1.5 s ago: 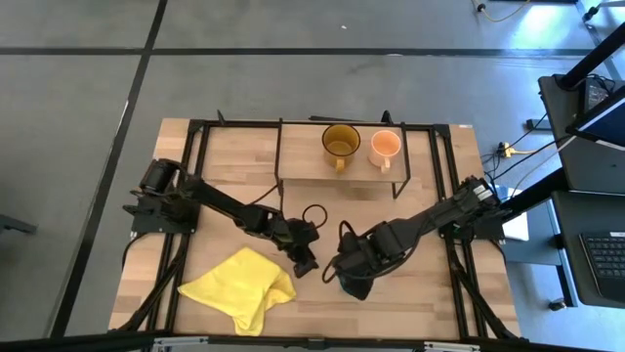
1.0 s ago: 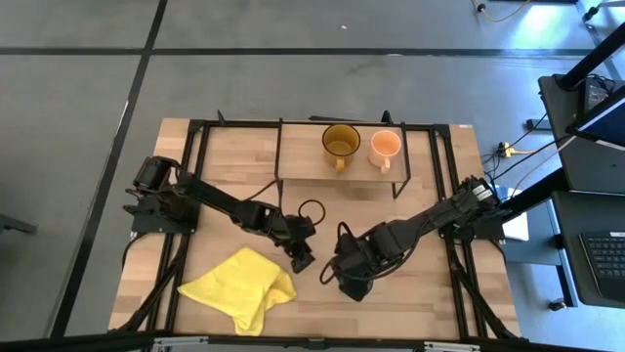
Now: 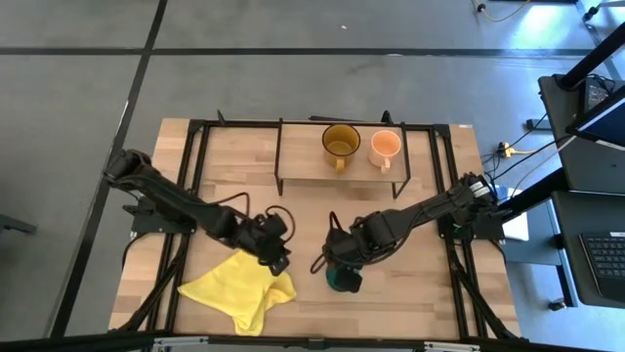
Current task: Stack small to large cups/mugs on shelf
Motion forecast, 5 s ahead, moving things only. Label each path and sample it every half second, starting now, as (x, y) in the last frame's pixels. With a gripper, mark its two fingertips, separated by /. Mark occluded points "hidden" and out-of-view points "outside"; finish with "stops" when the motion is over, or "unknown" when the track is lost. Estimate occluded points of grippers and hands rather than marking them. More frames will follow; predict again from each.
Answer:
teal textured tumbler: (341, 276) (331, 264) (321, 252) (313, 244) (307, 244) (307, 245) (307, 245) (308, 245) (307, 246) (305, 246) (302, 230)
robot's left gripper: (287, 244)/(291, 252) (272, 248)/(277, 255) (269, 250)/(274, 257) (269, 247)/(274, 254) (269, 247)/(274, 254) (277, 252)/(280, 261) (288, 244)/(283, 255) (296, 250)/(288, 258) (297, 253)/(288, 260) (300, 255)/(292, 260) (296, 253)/(295, 254)
robot's right gripper: (348, 260)/(349, 259) (325, 237)/(325, 237) (316, 228)/(316, 228) (320, 232)/(321, 231) (311, 236)/(312, 232) (309, 227)/(310, 222) (328, 237)/(328, 231) (338, 249)/(341, 244) stops

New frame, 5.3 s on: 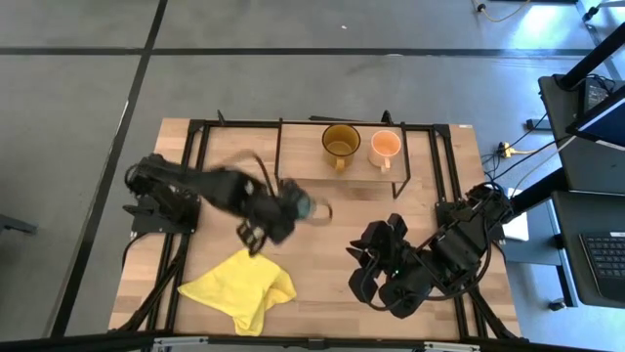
teal textured tumbler: (300, 207) hidden hidden hidden hidden hidden hidden (295, 144) stops
robot's left gripper: (286, 218)/(286, 218) (296, 157)/(296, 157) (295, 154)/(295, 154) (295, 155)/(295, 156) (295, 155)/(296, 159) (294, 149)/(294, 155) (296, 144)/(297, 149) (298, 146)/(298, 152) (288, 144)/(289, 151) (253, 184)/(251, 191) (238, 248)/(232, 257)
robot's right gripper: (347, 249)/(350, 244) (348, 253)/(351, 248) (348, 260)/(352, 256) (350, 265)/(354, 260) (353, 267)/(356, 263) (354, 266)/(358, 261) (355, 265)/(359, 260) (356, 264)/(360, 259) (357, 246)/(360, 241) (405, 233)/(403, 227) outside

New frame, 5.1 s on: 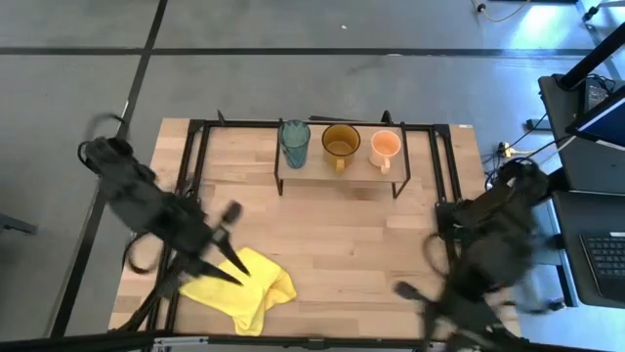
robot's left gripper: (247, 269)/(242, 277) (229, 254)/(222, 259) (222, 210)/(219, 215) (236, 195)/(236, 200) (243, 197)/(244, 202) stops
robot's right gripper: outside (414, 296)/(406, 292) (423, 243)/(418, 238) (428, 230)/(424, 225) (414, 240)/(411, 235) (407, 245)/(404, 240) stops

